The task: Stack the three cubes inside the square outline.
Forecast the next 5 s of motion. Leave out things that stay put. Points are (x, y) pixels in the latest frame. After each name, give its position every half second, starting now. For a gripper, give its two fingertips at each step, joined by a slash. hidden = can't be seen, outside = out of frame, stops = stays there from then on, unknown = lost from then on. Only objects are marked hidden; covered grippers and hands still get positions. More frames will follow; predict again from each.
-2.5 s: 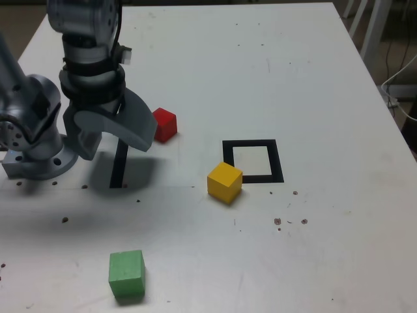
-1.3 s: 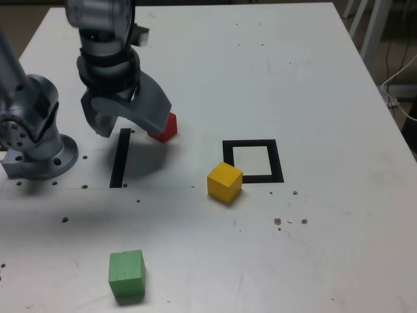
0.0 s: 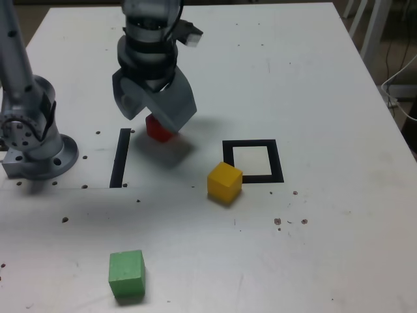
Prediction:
red cube: (162, 125) (162, 125) (162, 125) (166, 126) (181, 129) (197, 131) (213, 135) (233, 141) (243, 152) (247, 155) (248, 156)
gripper: (181, 140)/(140, 113) (187, 143)/(149, 118) (171, 135)/(154, 125) (168, 134)/(154, 126) (176, 134)/(162, 126) (197, 136)/(181, 130) (221, 142)/(204, 139) (243, 145)/(226, 143) (252, 157)/(234, 155) (285, 163)/(232, 156) (283, 158)/(228, 150)

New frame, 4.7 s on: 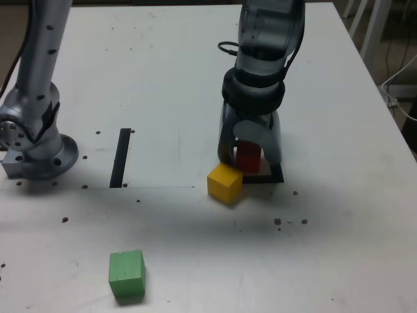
yellow cube: (225, 183) (225, 183) (225, 183) (225, 183) (225, 183) (225, 183) (220, 181) (207, 164) (219, 138) (238, 122) (245, 128)
gripper: (286, 163)/(232, 156) (275, 143)/(219, 136) (257, 162)/(203, 140) (243, 188)/(193, 158) (242, 213)/(199, 182) (219, 202)/(204, 191) (219, 202)/(204, 191) (208, 184)/(191, 175) (232, 157)/(213, 152) (248, 141)/(229, 138) (254, 146)/(236, 143)

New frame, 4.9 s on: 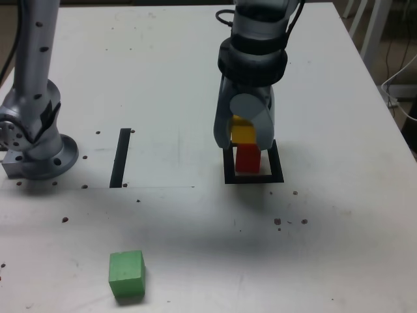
yellow cube: (244, 127) (249, 132) (250, 135) stops
gripper: (253, 145)/(235, 142) (258, 152)/(240, 148) (277, 156)/(238, 149) (286, 160)/(232, 149) (263, 131)/(202, 122) (213, 158)/(147, 145) (168, 191)/(96, 178) (154, 232)/(78, 215) (149, 287)/(72, 266) (160, 300)/(90, 277) (138, 292)/(96, 276)

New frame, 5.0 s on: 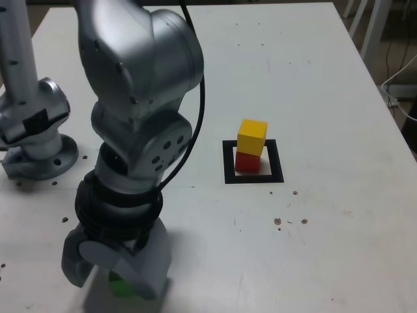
green cube: (127, 274) (119, 271) (115, 259) (128, 211) (154, 165) (199, 129) (229, 114) (243, 110) (250, 114) (253, 117) (255, 118)
gripper: (138, 292)/(96, 276) (120, 284)/(98, 275) (119, 284)/(97, 275) (124, 239)/(103, 231) (158, 180)/(137, 173) (207, 142)/(186, 137) (241, 127)/(221, 120) (251, 123)/(232, 116) (256, 127)/(238, 120) (283, 138)/(238, 120) (288, 141)/(233, 119)

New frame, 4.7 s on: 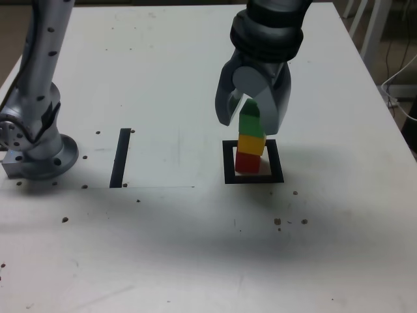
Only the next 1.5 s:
gripper: (290, 140)/(236, 118) (284, 135)/(228, 113) (231, 92)/(169, 78) (162, 111)/(101, 97)

